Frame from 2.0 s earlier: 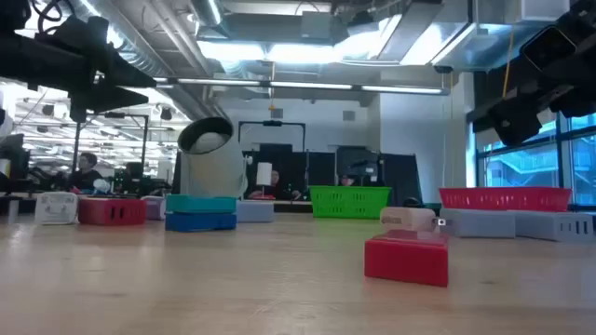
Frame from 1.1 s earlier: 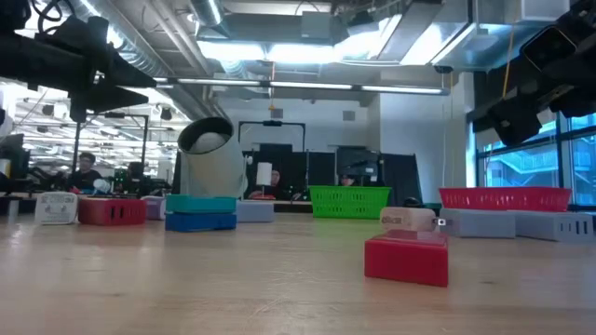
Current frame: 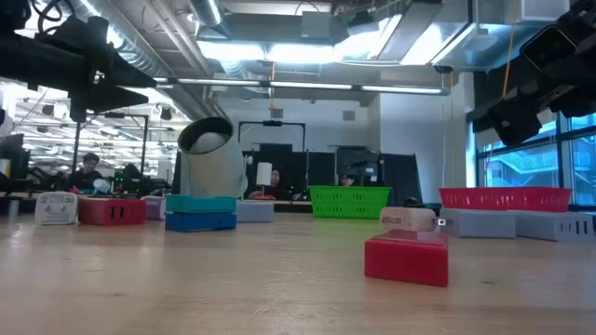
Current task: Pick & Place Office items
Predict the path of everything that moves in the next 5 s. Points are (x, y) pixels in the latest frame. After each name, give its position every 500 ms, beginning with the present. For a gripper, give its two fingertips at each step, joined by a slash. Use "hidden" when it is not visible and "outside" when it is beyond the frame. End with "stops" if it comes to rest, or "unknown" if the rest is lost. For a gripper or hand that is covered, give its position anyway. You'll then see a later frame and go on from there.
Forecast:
robot's left gripper: (149, 100)/(157, 86) (149, 100)/(157, 86) (149, 100)/(157, 86) (150, 100)/(157, 83) (146, 92)/(155, 75) (153, 72)/(162, 55) (165, 53)/(177, 40) (162, 55)/(174, 41) (167, 68)/(179, 52) (178, 78)/(189, 58) (182, 88)/(194, 67)
robot's right gripper: (542, 78)/(495, 110) (487, 104)/(464, 121) (452, 108)/(462, 130) (453, 108)/(465, 131) (454, 105)/(466, 130) (454, 49)/(460, 76) (411, 71)/(430, 87) (438, 130)/(468, 135) (478, 153)/(509, 151) (523, 175)/(561, 173) (523, 213)/(564, 213)

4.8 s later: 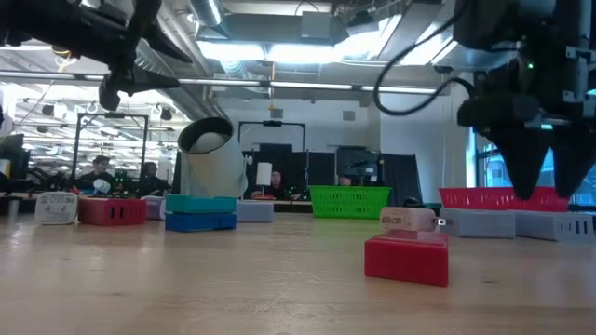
gray slotted box: (551, 225) (550, 226) (536, 213) (466, 143) (392, 74) (378, 106) (363, 137) (353, 166) (354, 176) (353, 178) (354, 188)
pale pink labeled box: (408, 220) (405, 220) (402, 219) (395, 219) stops
gray plastic case: (477, 223) (473, 223) (467, 223) (452, 223) stops
robot's left gripper: (181, 84)/(193, 63) (178, 91)/(192, 75) (174, 94)/(190, 83) (170, 91)/(187, 86) (175, 93)/(190, 83) (182, 93)/(196, 82) stops
robot's right gripper: (525, 199)/(564, 197) (513, 232)/(561, 236) (520, 231)/(553, 234) (435, 140)/(459, 150) (366, 52)/(382, 65) (349, 42)/(363, 55) (337, 116)/(352, 122) (339, 166)/(355, 169) (339, 177)/(355, 179) (338, 177)/(356, 180) (340, 191)/(358, 192)

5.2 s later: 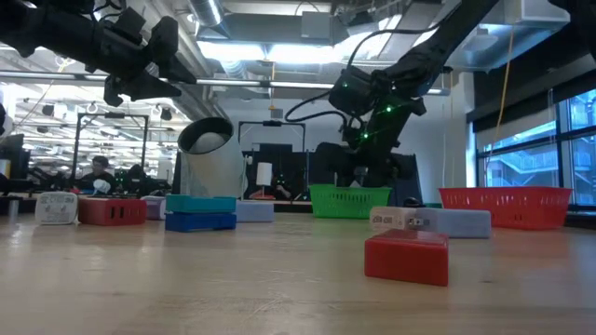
pale pink labeled box: (395, 219) (395, 219) (395, 219) (395, 219) (395, 219) (399, 219) (387, 194) (316, 87) (284, 23) (312, 62) (347, 133)
robot's right gripper: (339, 196)/(358, 197) (336, 193)/(359, 196) (332, 134)/(354, 151) (346, 148)/(368, 164) (367, 199)/(398, 205) (377, 220)/(403, 222) (376, 203)/(394, 208) (290, 57)/(306, 68) outside/(277, 9) (299, 59)/(313, 64) (338, 138)/(353, 139)

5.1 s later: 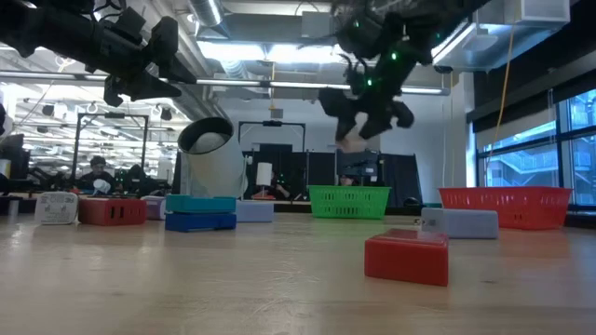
pale pink labeled box: (352, 142) (354, 179) (349, 188) hidden hidden hidden hidden hidden hidden hidden hidden
gray plastic case: (459, 223) (459, 223) (459, 223) (459, 223) (459, 223) (459, 223) (459, 223) (458, 223) (428, 195) (394, 159) (362, 124)
robot's right gripper: (340, 142)/(356, 144) (341, 180)/(357, 181) (333, 190)/(352, 192) (312, 164)/(336, 174) (391, 131)/(393, 145) (477, 170)/(439, 180) (459, 209)/(426, 208) (460, 236)/(440, 233) (438, 220)/(436, 222) (312, 84)/(325, 88) (275, 0)/(286, 10)

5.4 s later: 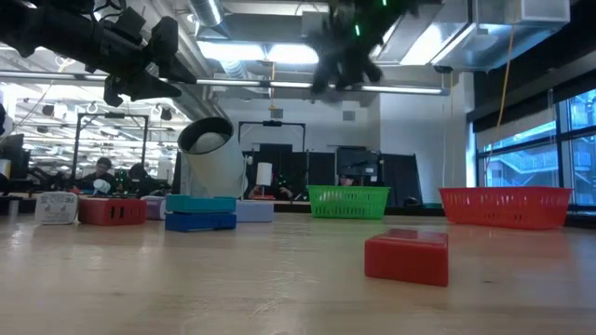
gray plastic case: (334, 94) (358, 149) (364, 182) hidden hidden hidden hidden hidden hidden hidden hidden
robot's left gripper: (182, 93)/(196, 82) (182, 93)/(196, 82) (182, 93)/(196, 82) (182, 93)/(196, 82) (182, 93)/(196, 82) (182, 93)/(196, 82) (182, 93)/(196, 82) (182, 93)/(196, 82) (182, 93)/(196, 82) (182, 93)/(196, 82) (196, 91)/(207, 77)
robot's right gripper: (316, 96)/(329, 100) (356, 170)/(372, 172) (348, 178)/(364, 181) (347, 195)/(365, 197) (330, 162)/(351, 165) (289, 89)/(298, 108) (239, 123)/(244, 130) (320, 150)/(340, 175) (572, 177)/outside outside outside

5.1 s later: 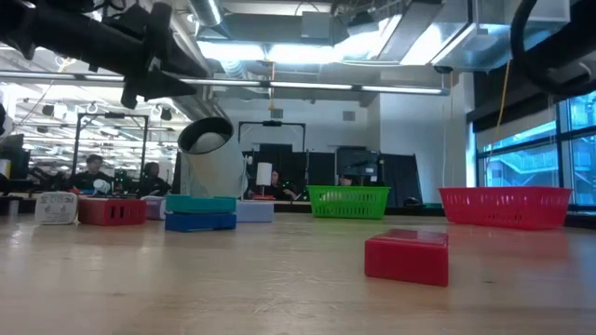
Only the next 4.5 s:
small white box: hidden hidden hidden hidden (438, 91) (415, 84) (386, 75) (409, 99) (445, 131) (490, 170)
robot's left gripper: (198, 91)/(208, 76) (198, 91)/(208, 76) (198, 91)/(208, 76) (198, 91)/(208, 76) (198, 90)/(208, 76) (199, 90)/(209, 75) (190, 92)/(202, 80) (183, 91)/(197, 83) stops
robot's right gripper: outside outside outside outside (440, 96)/(460, 114) (378, 47)/(391, 63) (367, 58)/(379, 68) (399, 107)/(412, 111) (434, 130)/(447, 130) (475, 171)/(490, 168)

